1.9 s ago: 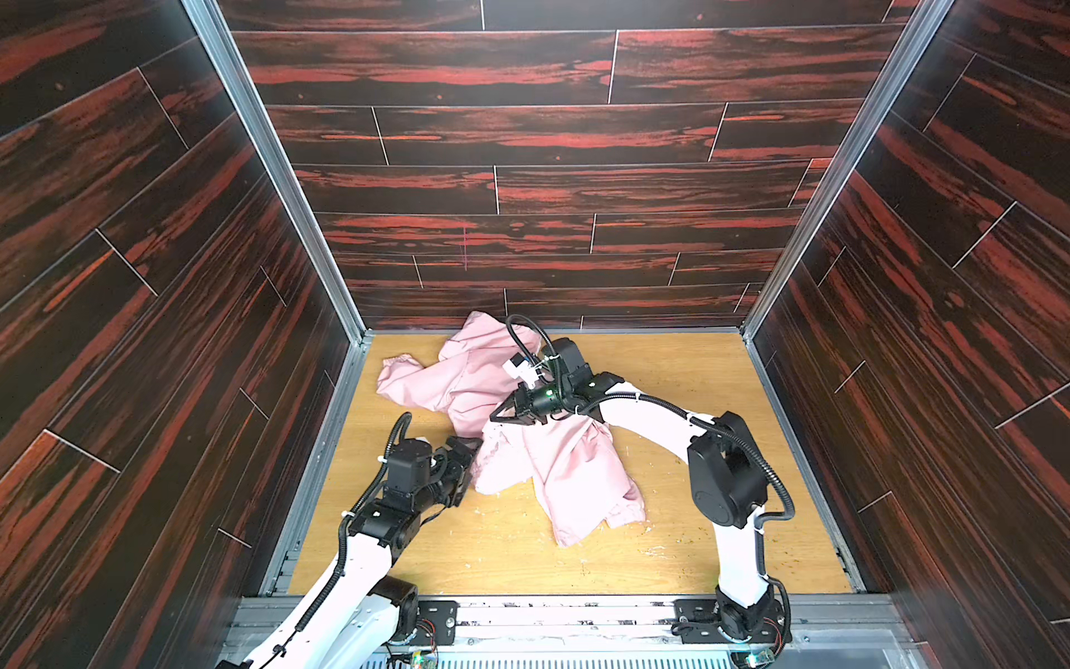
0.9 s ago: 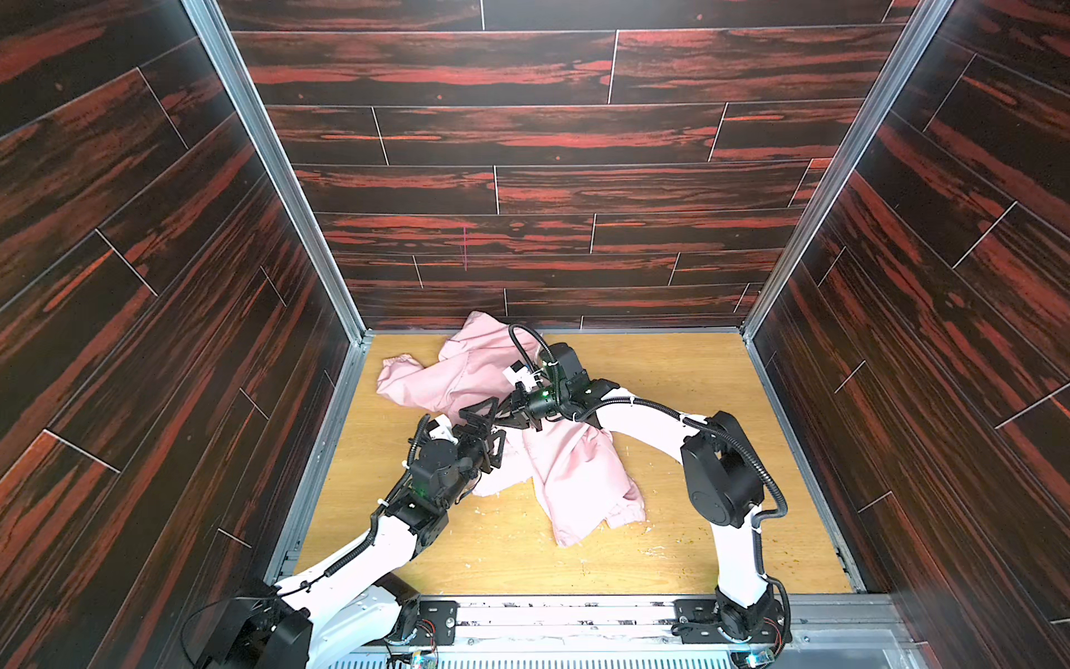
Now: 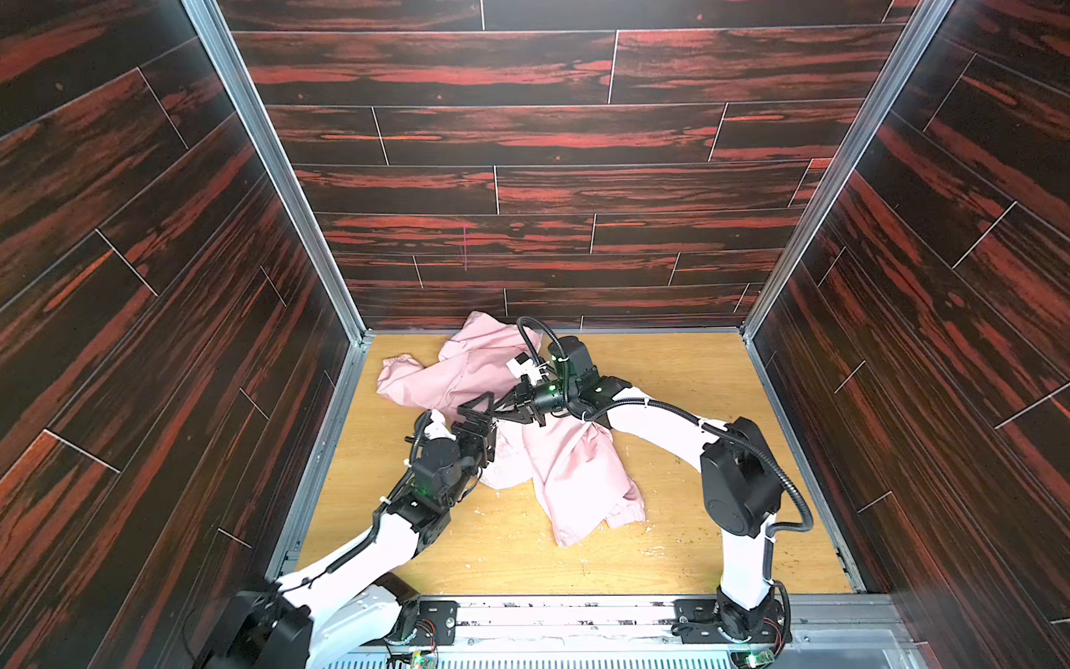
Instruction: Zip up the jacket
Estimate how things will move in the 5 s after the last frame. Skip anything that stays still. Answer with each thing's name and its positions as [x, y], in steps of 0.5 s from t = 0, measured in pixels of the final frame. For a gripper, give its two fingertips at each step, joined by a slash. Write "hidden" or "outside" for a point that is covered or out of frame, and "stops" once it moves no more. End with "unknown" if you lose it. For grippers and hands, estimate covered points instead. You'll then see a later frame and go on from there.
left gripper: [490, 393]/[497, 420] [478, 400]/[483, 405] [493, 411]/[497, 415] [490, 410]/[493, 413] [495, 411]/[498, 415] [500, 411]/[503, 415] [503, 413]/[507, 416] [504, 413]/[508, 416] [501, 411]/[504, 414] stops

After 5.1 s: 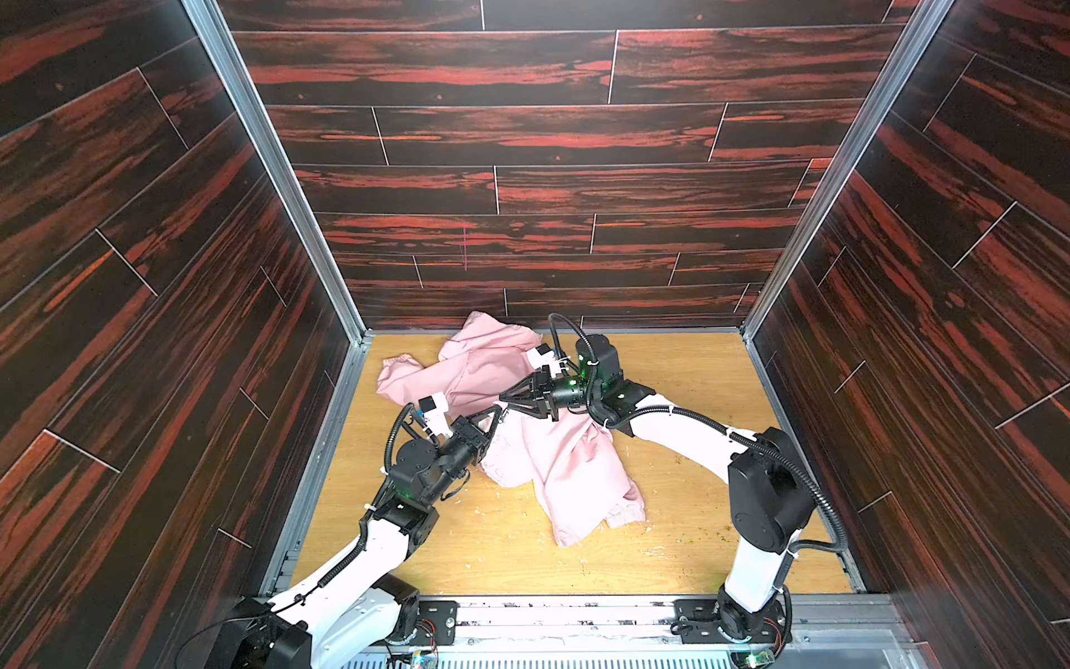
left gripper: [497, 405]/[500, 408] [500, 403]/[503, 406] [498, 395]/[507, 408] [501, 396]/[511, 413] [506, 399]/[516, 423] [470, 395]/[477, 402] [480, 395]/[485, 400] [517, 457]/[522, 462] [537, 479]/[542, 484] [453, 428]/[458, 432] [436, 427]/[441, 435]
right gripper: [498, 395]/[500, 398] [502, 400]/[503, 403] [503, 400]/[505, 403] [505, 399]/[507, 402] [506, 395]/[508, 399] [510, 398]/[511, 401] [519, 392]/[521, 395] [518, 382]/[520, 385] [518, 381]/[520, 385] [503, 385]/[505, 388] [501, 397]/[502, 400]

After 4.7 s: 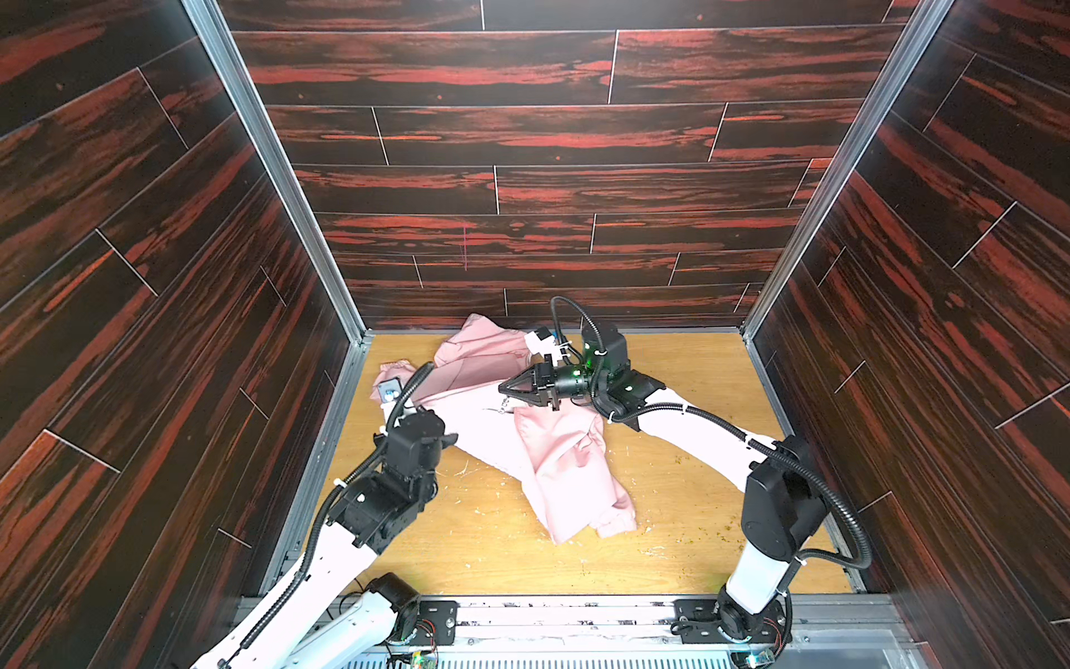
left gripper: [423, 410]/[428, 413] [442, 436]/[447, 447] [467, 452]/[472, 466] [504, 430]/[507, 435] [505, 421]/[508, 425] [510, 428]/[513, 432] [511, 433]/[513, 437] stops
right gripper: [498, 386]/[500, 390] [502, 402]/[504, 405] [505, 415]/[507, 418] [505, 416]/[507, 419] [508, 420]/[510, 423] [510, 423]/[512, 426] stops

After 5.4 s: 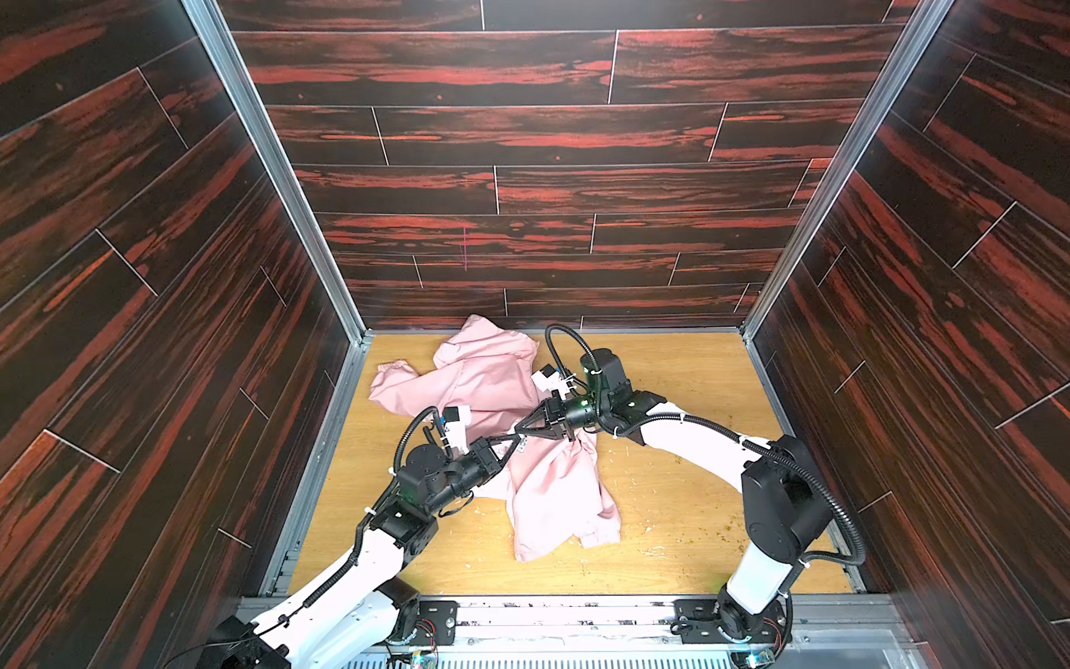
left gripper: [518, 435]/[520, 438] [510, 437]/[512, 440] [503, 438]/[505, 442] [465, 453]/[468, 458] [464, 455]/[467, 460] [463, 456]/[467, 461] [481, 455]/[484, 460] [512, 452]/[514, 457] stops
right gripper: [515, 426]/[517, 430] [555, 420]/[557, 425] [567, 482]/[570, 492] [505, 505]/[513, 523] [517, 500]/[525, 517] [530, 495]/[537, 511] [542, 477]/[548, 491] [554, 450]/[560, 462] [526, 446]/[531, 455] [527, 462]/[533, 470] [558, 478]/[562, 483]

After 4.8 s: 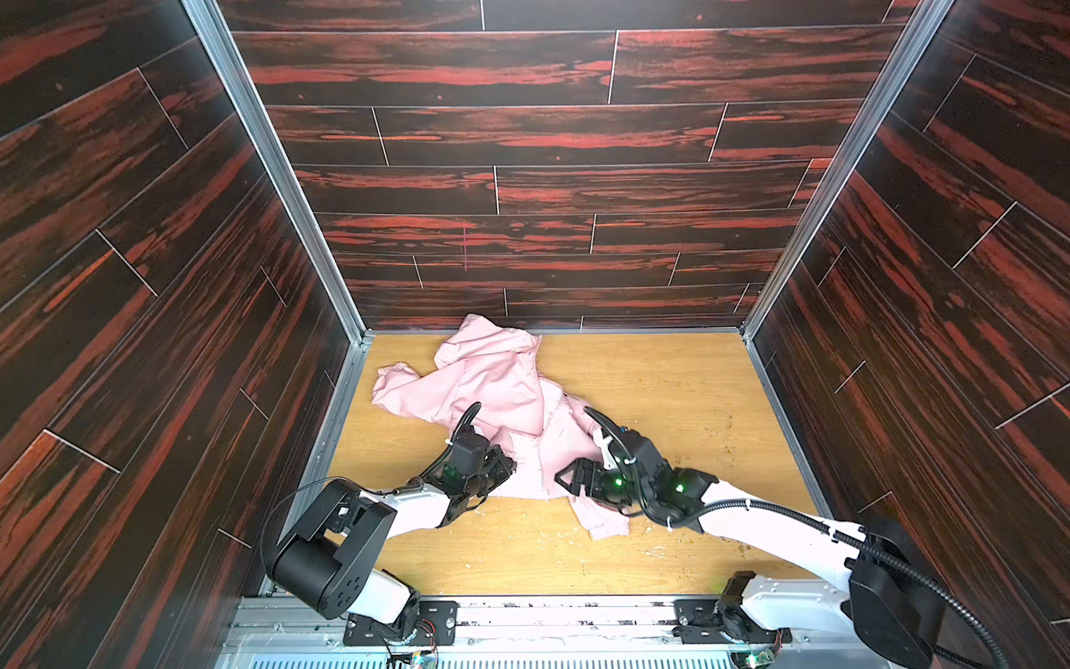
right gripper: [553, 477]/[558, 482] [565, 480]/[568, 485] [552, 473]/[555, 478] [515, 475]/[518, 480] [523, 475]/[545, 495] [544, 473]/[559, 493] [561, 463]/[568, 481] [557, 452]/[566, 469] [552, 447]/[558, 460] [548, 446]/[553, 453] [547, 445]/[550, 450]

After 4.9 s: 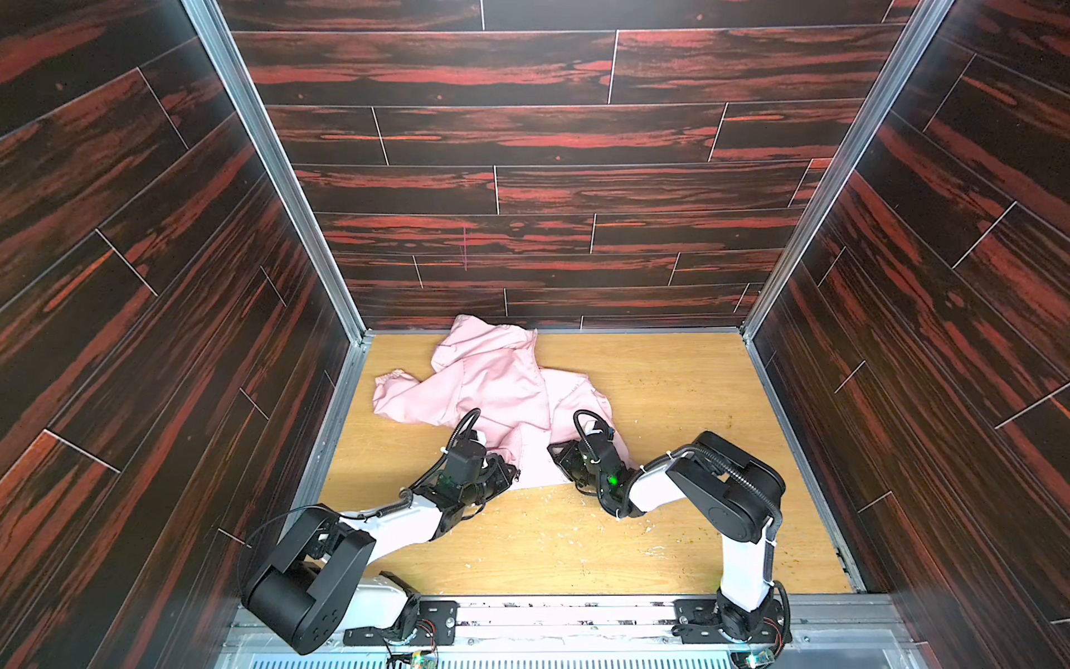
pink zip-up jacket: [512, 410] [512, 409] [512, 408] [513, 407] [515, 404] [517, 402] [516, 404] [519, 412] [525, 416] [532, 417] [540, 419]
left gripper: [517, 468]/[518, 473] [515, 467]/[517, 472] [514, 465]/[515, 470] [520, 425]/[522, 428] [534, 396]/[536, 399] [541, 383]/[543, 387] [535, 391]/[536, 395] [503, 430]/[506, 435] [473, 448]/[476, 453] [452, 439]/[456, 444] [435, 435]/[438, 440]
right gripper: [547, 445]/[550, 450] [548, 446]/[551, 450] [550, 446]/[552, 450] [557, 418]/[558, 422] [556, 397]/[558, 400] [557, 385]/[559, 388] [566, 399]/[568, 403] [584, 409]/[585, 413] [599, 401]/[601, 404] [615, 398]/[617, 401] [630, 398]/[631, 402]

